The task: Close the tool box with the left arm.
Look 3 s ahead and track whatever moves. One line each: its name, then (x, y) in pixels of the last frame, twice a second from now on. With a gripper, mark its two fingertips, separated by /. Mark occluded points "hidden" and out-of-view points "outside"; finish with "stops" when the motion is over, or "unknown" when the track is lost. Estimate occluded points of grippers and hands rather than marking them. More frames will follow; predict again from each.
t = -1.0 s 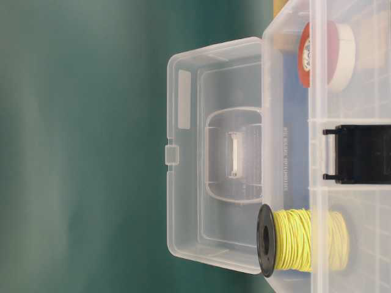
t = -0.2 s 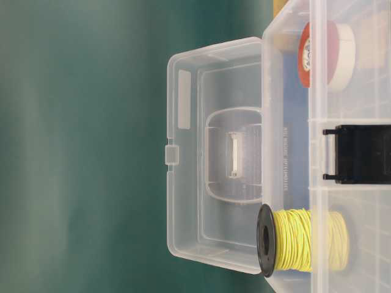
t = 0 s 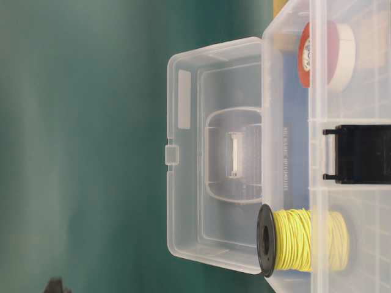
clear plastic tool box lid: (215, 155) (215, 155) (215, 155) (207, 155) (199, 155) (191, 156) (250, 151)
black robot gripper: (60, 278)/(54, 278) (110, 197)/(106, 197) (178, 182)/(174, 180) (161, 189)/(157, 184) (144, 196)/(140, 189) (127, 203)/(122, 194) (181, 266)/(177, 257)

